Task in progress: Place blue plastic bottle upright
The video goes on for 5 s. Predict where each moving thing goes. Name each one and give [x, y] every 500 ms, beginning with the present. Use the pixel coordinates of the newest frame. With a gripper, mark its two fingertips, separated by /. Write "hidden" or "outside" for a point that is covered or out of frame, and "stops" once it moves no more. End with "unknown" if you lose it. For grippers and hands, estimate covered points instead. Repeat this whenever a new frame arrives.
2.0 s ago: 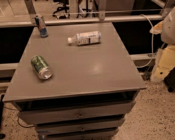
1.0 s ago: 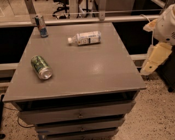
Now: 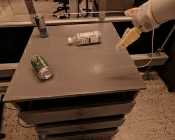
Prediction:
clear plastic bottle with white cap: [85, 38] [85, 38] [85, 38] [85, 38] [85, 38] [85, 38] [85, 38] [85, 39] [86, 39] [86, 36] [86, 31]
robot gripper with yellow fingers: [117, 49]/[125, 13] [104, 43]/[112, 12] [94, 41]/[101, 14] [88, 41]/[93, 17] [84, 43]/[89, 20] [81, 46]/[85, 23] [81, 49]/[82, 25] [81, 49]/[81, 29] [81, 46]/[81, 33] [81, 43]/[81, 30] [81, 38]/[82, 24]

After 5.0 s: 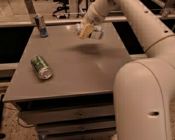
clear plastic bottle with white cap: [86, 31] [88, 27] [89, 26] [95, 25] [100, 28] [104, 33] [108, 37] [110, 40] [111, 43] [112, 43] [113, 43]
robot gripper with yellow fingers: [81, 38]/[82, 24] [82, 32]/[84, 19] [83, 29]/[87, 17] [88, 27]/[93, 17] [94, 30]/[99, 21] [98, 35]/[103, 25] [102, 39]/[107, 30] [104, 40]/[110, 32] [106, 42]/[112, 34] [107, 43]/[113, 35] [108, 43]/[114, 36]

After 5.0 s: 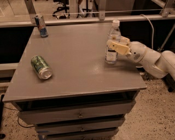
clear plastic bottle with white cap: [113, 43] [113, 42] [112, 38] [96, 27] [84, 35] stops
robot gripper with yellow fingers: [108, 43]/[114, 36] [109, 46]/[116, 36] [113, 54]/[121, 36] [114, 54]/[122, 36] [115, 54]/[123, 36] [117, 52]/[126, 33] [121, 48]/[129, 28] [119, 45]/[128, 20] [116, 45]/[124, 14] [114, 45]/[117, 10] [114, 45]/[107, 9]

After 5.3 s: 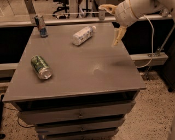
robot gripper with yellow fingers: [114, 45]/[99, 7] [112, 43]/[94, 9] [109, 42]/[91, 9] [105, 41]/[90, 9] [104, 40]/[87, 10] [103, 39]/[87, 11] [103, 41]/[87, 14] [103, 45]/[85, 20] [103, 46]/[84, 24] [101, 46]/[84, 27] [96, 43]/[85, 30]

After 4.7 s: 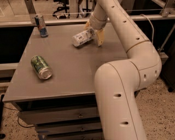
clear plastic bottle with white cap: [85, 37] [84, 37] [84, 34] [87, 32] [89, 32] [90, 32] [93, 35] [97, 28] [97, 26] [96, 23] [97, 22]
robot gripper with yellow fingers: [99, 46]/[85, 29] [94, 42]/[85, 30] [93, 39]/[84, 28] [96, 37]/[86, 25] [97, 37]/[86, 24] [98, 36]/[86, 24] [101, 36]/[88, 25] [103, 28]/[90, 17] [103, 25]/[90, 16] [101, 22]/[89, 13] [99, 18]/[89, 13]

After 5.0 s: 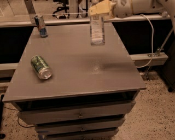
clear plastic bottle with white cap: [97, 22] [99, 24] [100, 25] [98, 26] [98, 29] [98, 33] [98, 37] [98, 41] [98, 44] [98, 45] [98, 47]
robot gripper with yellow fingers: [99, 18]/[89, 13] [99, 16]/[91, 18] [99, 16]/[92, 20] [98, 17]/[91, 22] [98, 19]/[92, 27] [99, 24]/[92, 33] [100, 27]/[93, 37] [100, 31]/[93, 41] [100, 34]/[93, 43] [100, 35]/[93, 45] [100, 36]/[93, 46]

